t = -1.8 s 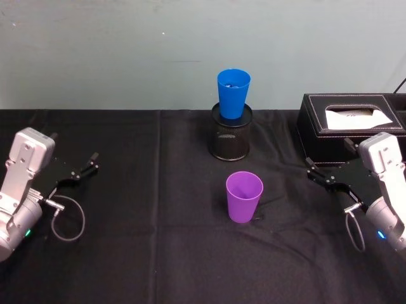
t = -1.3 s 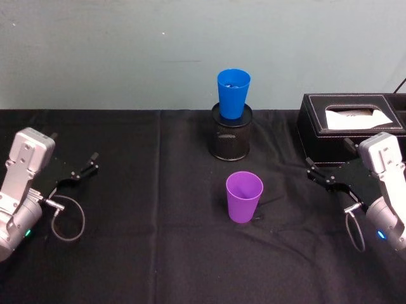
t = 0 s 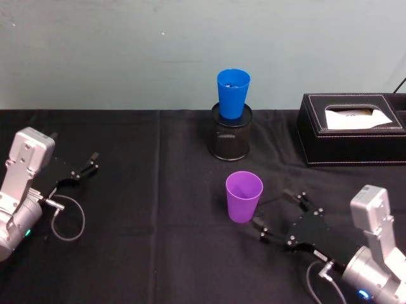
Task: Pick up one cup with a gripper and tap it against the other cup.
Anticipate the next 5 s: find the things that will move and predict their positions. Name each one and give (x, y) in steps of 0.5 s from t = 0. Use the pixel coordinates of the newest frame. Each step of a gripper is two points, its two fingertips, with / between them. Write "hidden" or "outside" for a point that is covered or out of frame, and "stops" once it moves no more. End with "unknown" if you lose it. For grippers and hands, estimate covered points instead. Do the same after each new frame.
purple cup: (243, 197) (243, 197) (243, 197) (244, 196) (244, 190) (241, 162) (239, 143) stops
robot's right gripper: (255, 221)/(284, 194) (237, 211)/(265, 185) (227, 198)/(254, 174) (224, 195)/(250, 173) (226, 191)/(246, 173) (223, 152)/(244, 135) (218, 136)/(240, 119) stops

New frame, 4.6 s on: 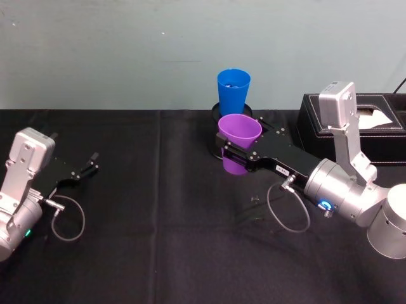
purple cup: (239, 143) (239, 143) (239, 143) (239, 143) (239, 142) (239, 140) (238, 130) (236, 122) (239, 113) (242, 106) (242, 100)
robot's right gripper: (219, 137)/(241, 120) (219, 137)/(241, 120) (219, 137)/(241, 120) (219, 137)/(241, 120) (219, 137)/(241, 120) (221, 134)/(243, 118) (219, 123)/(240, 110) (217, 115)/(238, 102) (221, 106)/(243, 93) (225, 98)/(246, 86) (225, 91)/(246, 80)

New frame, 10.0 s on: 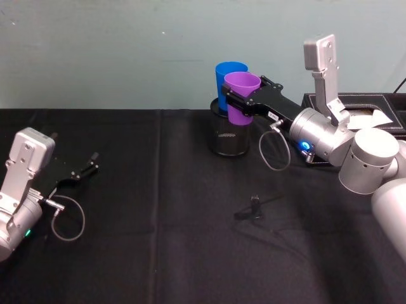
purple cup: (242, 98) (240, 102) (239, 107) (237, 112) (238, 157) (239, 185) (240, 195) (240, 197) stops
robot's right gripper: (224, 88)/(245, 78) (224, 88)/(245, 78) (224, 88)/(245, 78) (218, 105)/(239, 92) (218, 151)/(240, 134) (221, 186)/(243, 169) (221, 190)/(243, 174) (220, 190)/(245, 172) (217, 189)/(248, 166) (248, 160)/(285, 143) (292, 168)/(333, 159)

